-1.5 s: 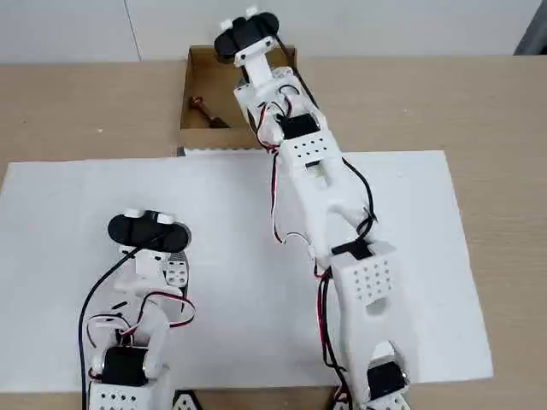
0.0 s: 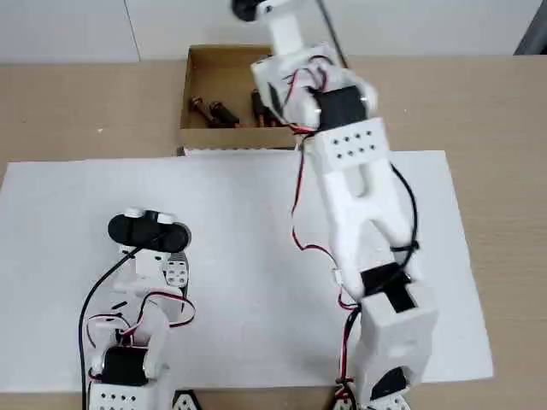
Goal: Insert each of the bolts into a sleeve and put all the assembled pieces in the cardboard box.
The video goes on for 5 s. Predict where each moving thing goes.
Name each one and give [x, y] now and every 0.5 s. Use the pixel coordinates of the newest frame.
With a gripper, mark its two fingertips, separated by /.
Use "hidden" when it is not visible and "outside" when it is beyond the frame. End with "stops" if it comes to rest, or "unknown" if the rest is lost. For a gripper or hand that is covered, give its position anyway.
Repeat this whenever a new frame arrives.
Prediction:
right gripper: [267, 70]/[285, 67] [338, 100]/[358, 98] [365, 148]/[384, 148] [382, 202]/[398, 202] [370, 242]/[382, 243] [366, 252]/[377, 253] [376, 254]/[386, 255] [383, 255]/[393, 256] stops

